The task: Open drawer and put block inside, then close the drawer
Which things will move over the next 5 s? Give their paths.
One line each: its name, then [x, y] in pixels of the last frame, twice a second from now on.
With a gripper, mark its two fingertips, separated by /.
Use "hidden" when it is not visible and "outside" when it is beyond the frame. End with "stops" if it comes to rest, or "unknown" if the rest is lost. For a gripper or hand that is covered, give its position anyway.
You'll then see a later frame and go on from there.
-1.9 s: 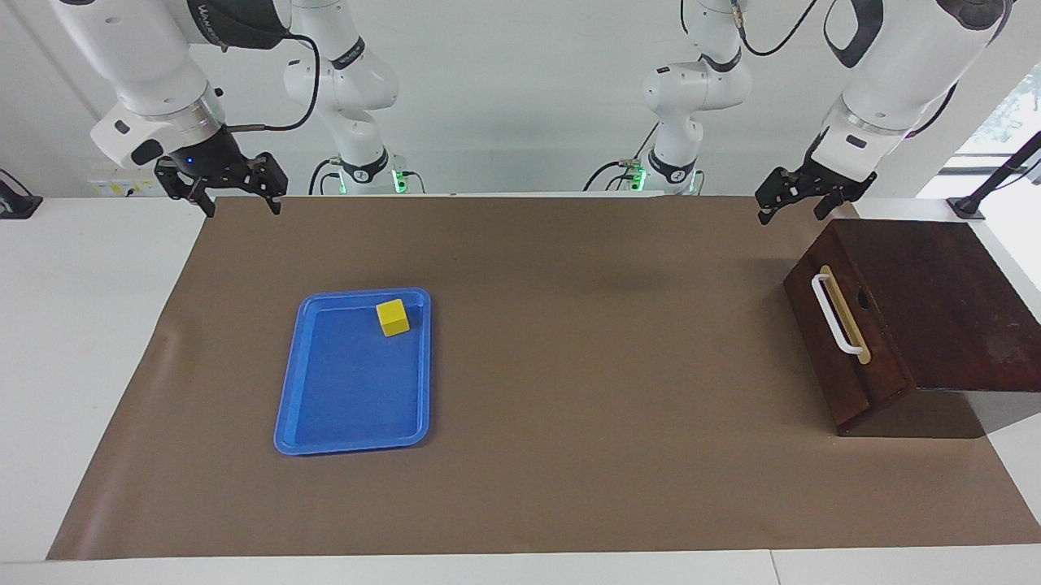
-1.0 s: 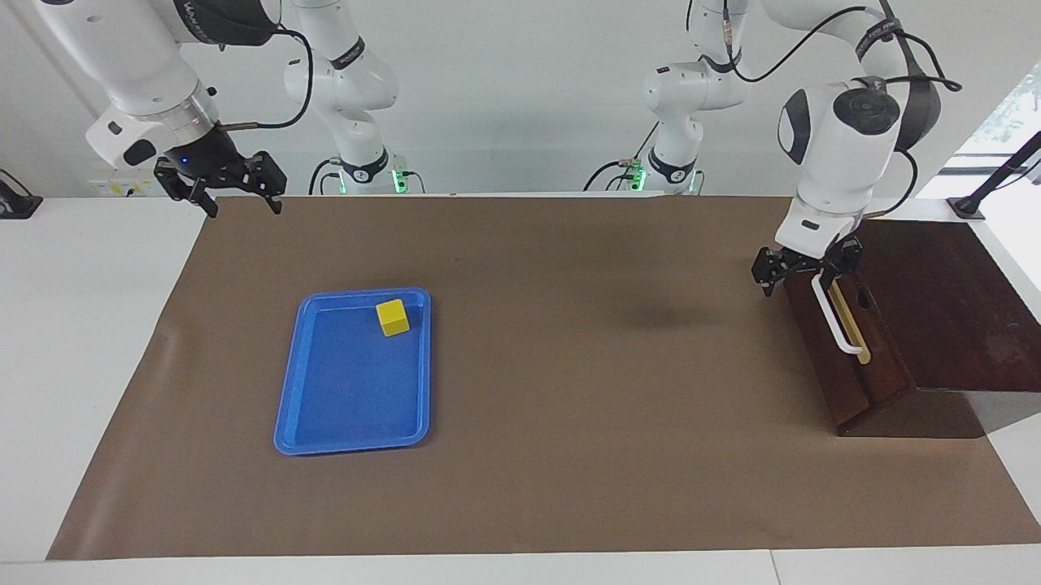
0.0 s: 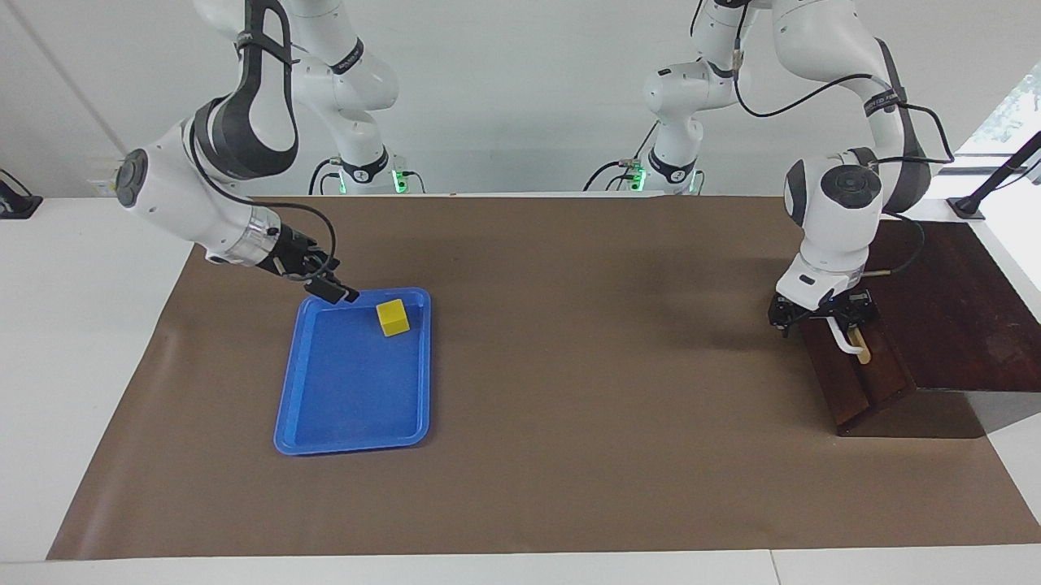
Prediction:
wooden drawer with white handle: [906, 318] [853, 318] [813, 318] stops
robot's left gripper: [788, 334]/[841, 333] [713, 344]/[762, 339] [692, 339]/[740, 332] [684, 292]/[727, 273] [637, 274]/[650, 239] [640, 287]/[645, 249] [641, 292]/[642, 255] [643, 297]/[643, 259] stops
robot's right gripper: [338, 269]/[356, 299] [366, 298]/[378, 332] [375, 306]/[387, 342] [383, 304]/[396, 339] [372, 295]/[384, 332] [363, 299]/[371, 336] [373, 297]/[379, 334] [389, 298]/[394, 335] [390, 300]/[395, 337] [392, 303]/[396, 334] [396, 310]/[399, 331]

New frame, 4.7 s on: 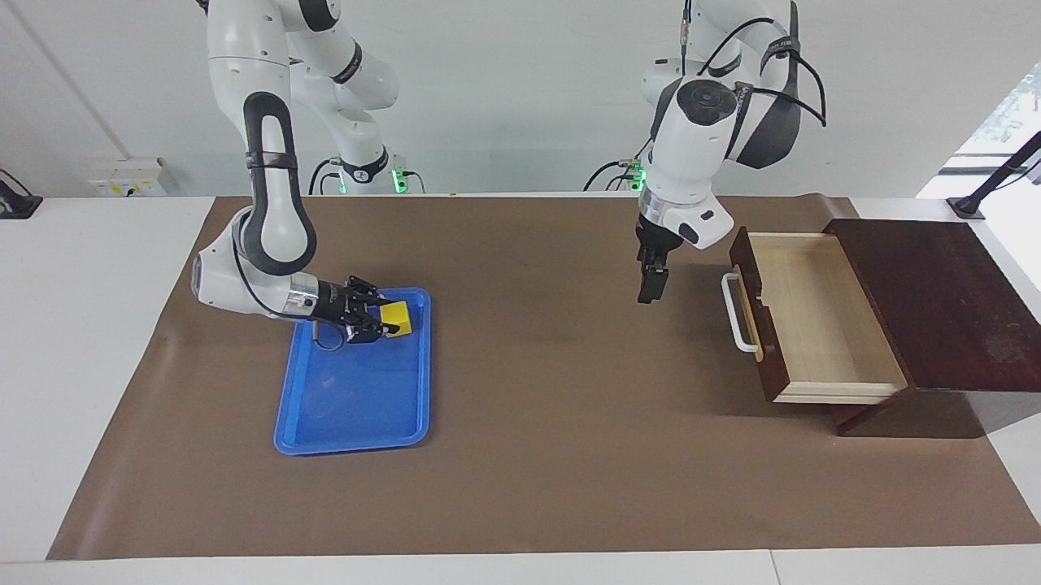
yellow block: [395, 318] [400, 323] [491, 300] [551, 289] [566, 285] [567, 284] [565, 284] [564, 284] [576, 287] [684, 279] [792, 274]
robot's left gripper: [646, 301]/[643, 262] [651, 303]/[646, 264] [653, 315]/[641, 275] [623, 330]/[610, 291] [596, 321]/[587, 282] [587, 316]/[580, 277] [580, 310]/[575, 284] [576, 308]/[572, 285] [585, 309]/[580, 286] [715, 299]/[707, 274] [810, 295]/[801, 271]
robot's right gripper: [395, 308]/[398, 329] [401, 312]/[402, 334] [490, 287]/[493, 313] [558, 275]/[561, 299] [567, 272]/[570, 296] [566, 272]/[570, 296] [565, 273]/[568, 297] [565, 273]/[568, 297] [565, 267]/[568, 302] [541, 274]/[544, 316] [427, 282]/[455, 308]

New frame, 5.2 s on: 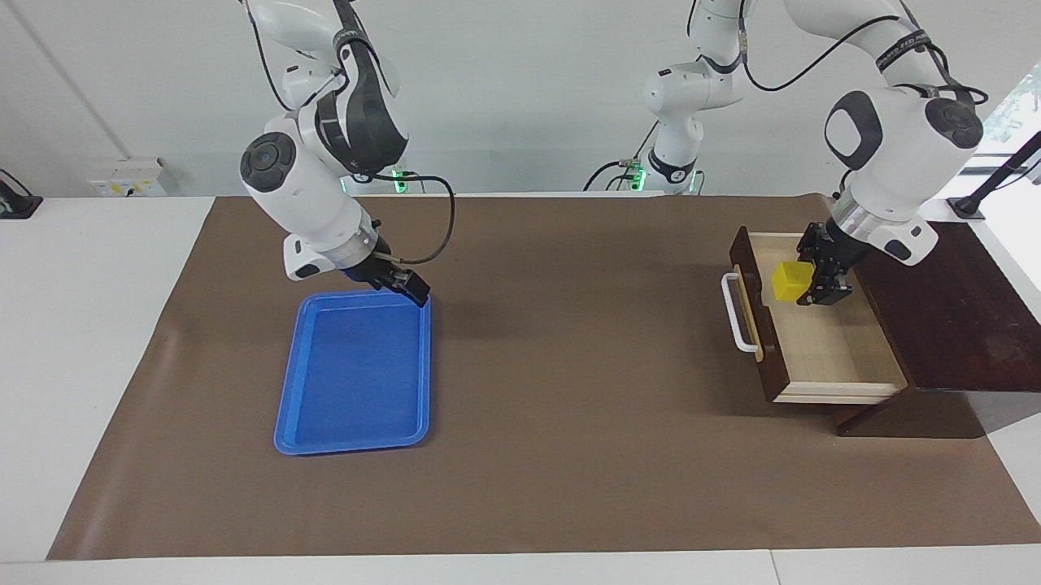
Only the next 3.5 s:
yellow block: [794, 281] [800, 293] [798, 304] [828, 304] [857, 304] hidden hidden hidden
wooden drawer with white handle: [813, 318] [813, 318] [814, 318] [850, 318] [886, 318] [906, 318] stops
robot's left gripper: [805, 302]/[797, 278] [812, 314]/[805, 290] [796, 310]/[788, 267] [747, 328]/[746, 288] [825, 321]/[827, 281] [841, 315]/[846, 275] [794, 233]/[834, 211] [776, 234]/[824, 223]
robot's right gripper: [385, 287]/[424, 303] [274, 287]/[329, 283] [236, 227]/[293, 224] [222, 224]/[280, 223] stops

